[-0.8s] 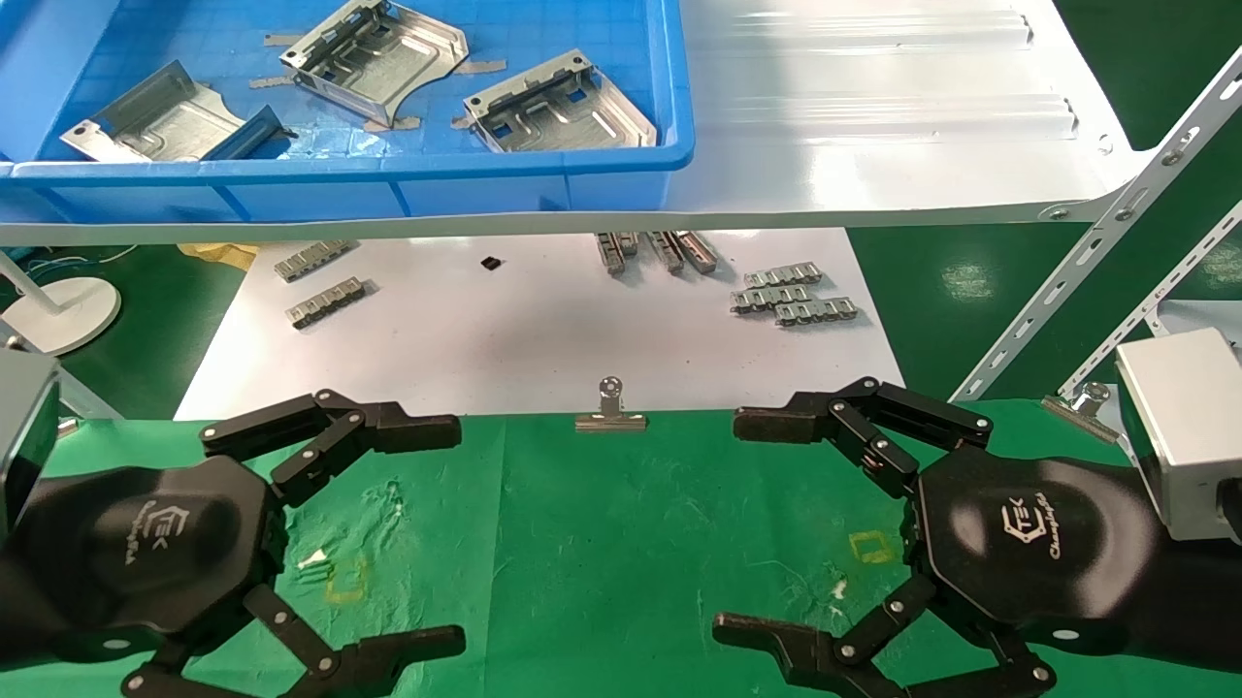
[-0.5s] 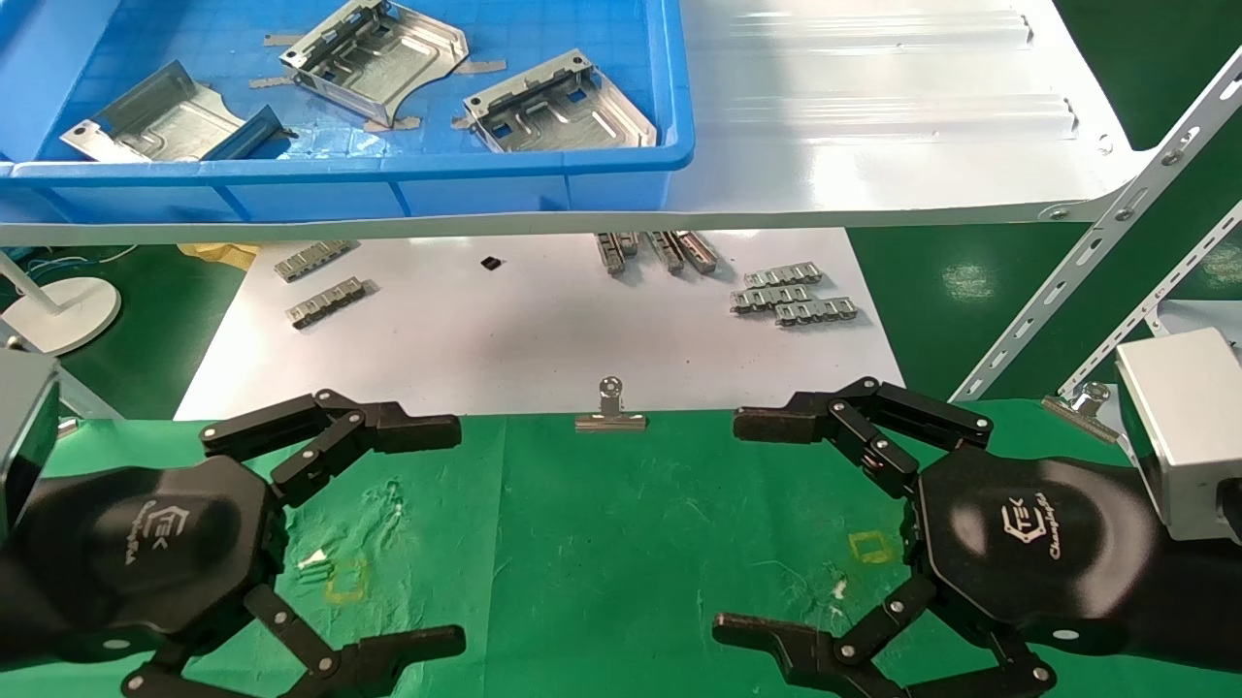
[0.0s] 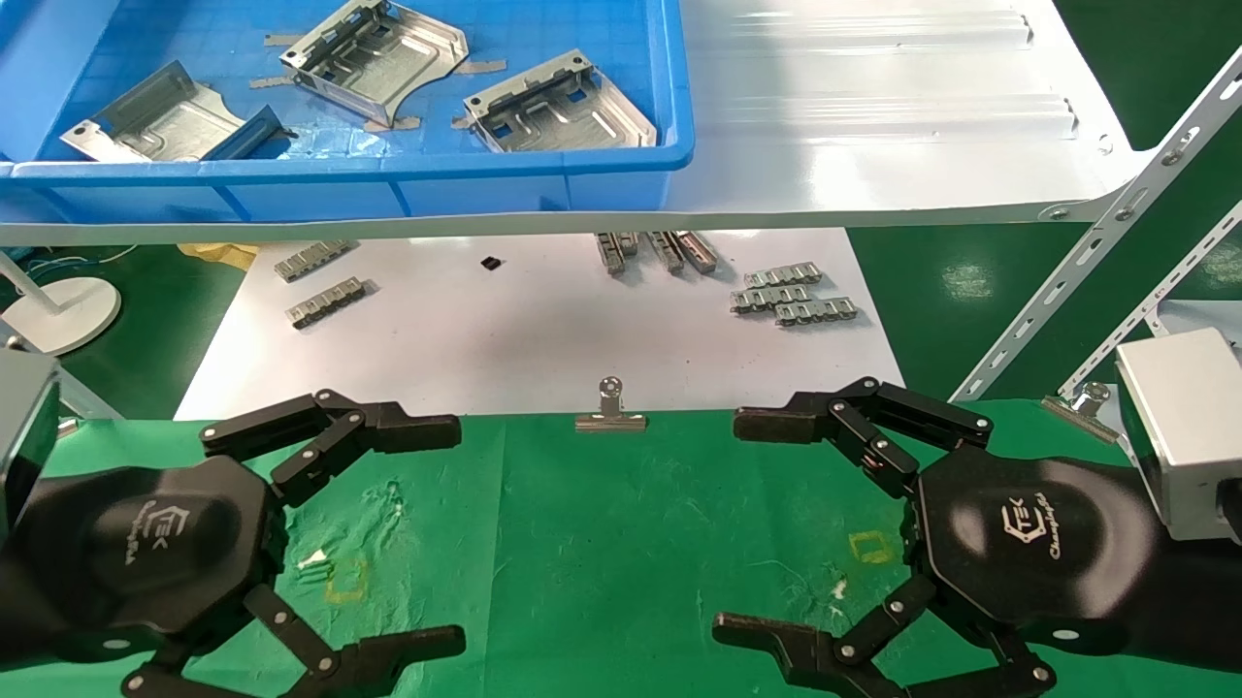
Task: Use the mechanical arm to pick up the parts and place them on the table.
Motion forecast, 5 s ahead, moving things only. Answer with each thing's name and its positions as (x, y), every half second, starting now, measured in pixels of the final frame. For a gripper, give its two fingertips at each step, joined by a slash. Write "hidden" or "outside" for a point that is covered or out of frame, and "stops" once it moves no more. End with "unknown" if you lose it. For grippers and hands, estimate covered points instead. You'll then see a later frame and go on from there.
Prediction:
silver sheet-metal bracket: (376, 62) (376, 62) (376, 62) (376, 62) (376, 62) (376, 62) (376, 62) (376, 62) (383, 52) (399, 28) (415, 4)
robot's left gripper: (417, 654)/(424, 480) (417, 654)/(424, 480) (417, 654)/(424, 480) (417, 654)/(424, 480) (409, 593)/(411, 424) (399, 112)/(348, 19) (375, 22)/outside (370, 50)/(305, 10) (362, 58)/(320, 29) (352, 38)/(336, 26) outside
robot's right gripper: (665, 635)/(679, 440) (664, 633)/(678, 441) (653, 613)/(666, 453) (638, 568)/(647, 485) (636, 535)/(638, 513) (636, 529)/(637, 519) (636, 529)/(637, 519) (636, 535)/(638, 514) (638, 566)/(646, 487) (652, 611)/(665, 454) (664, 633)/(678, 441)

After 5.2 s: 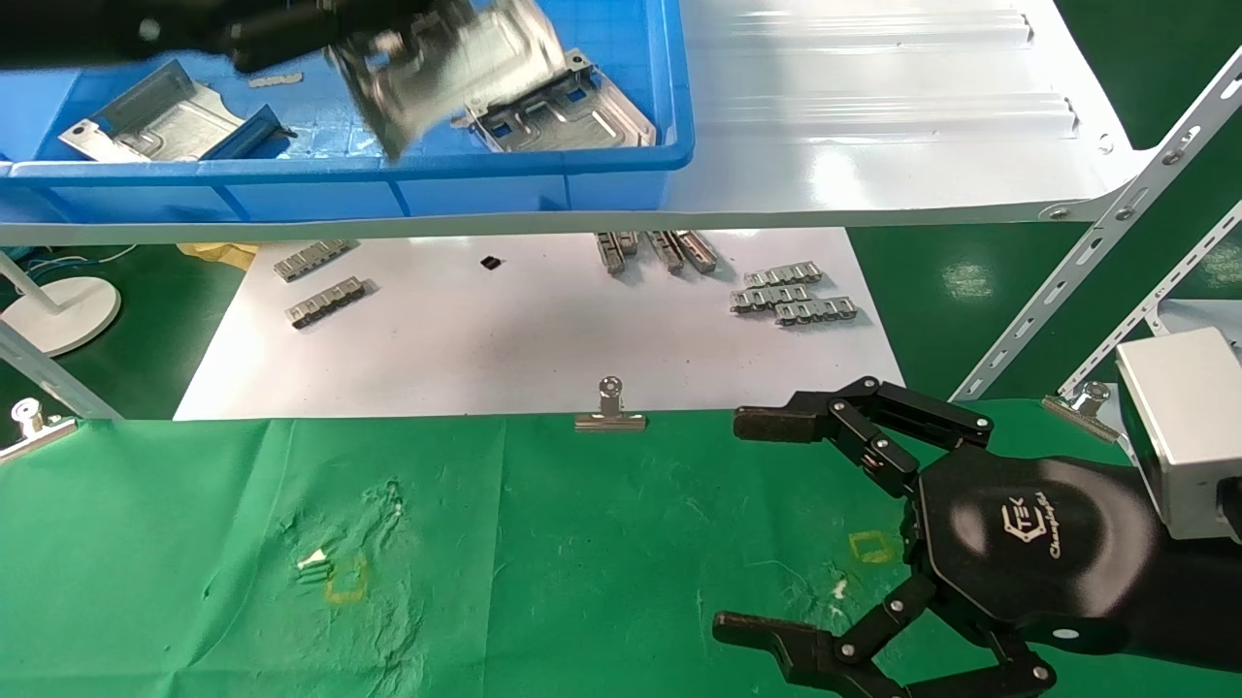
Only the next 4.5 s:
silver sheet-metal bracket: (446, 56) (389, 242) (330, 563) (333, 610) (336, 598) (340, 586) stops
robot's left gripper: (394, 23)/(387, 9) (346, 221)/(342, 202) (328, 496)/(331, 480) (329, 551)/(332, 537) (333, 533)/(335, 512) (357, 524)/(353, 472) (361, 541)/(355, 454) (389, 546)/(381, 440) (409, 556)/(402, 436) (417, 593)/(416, 450)

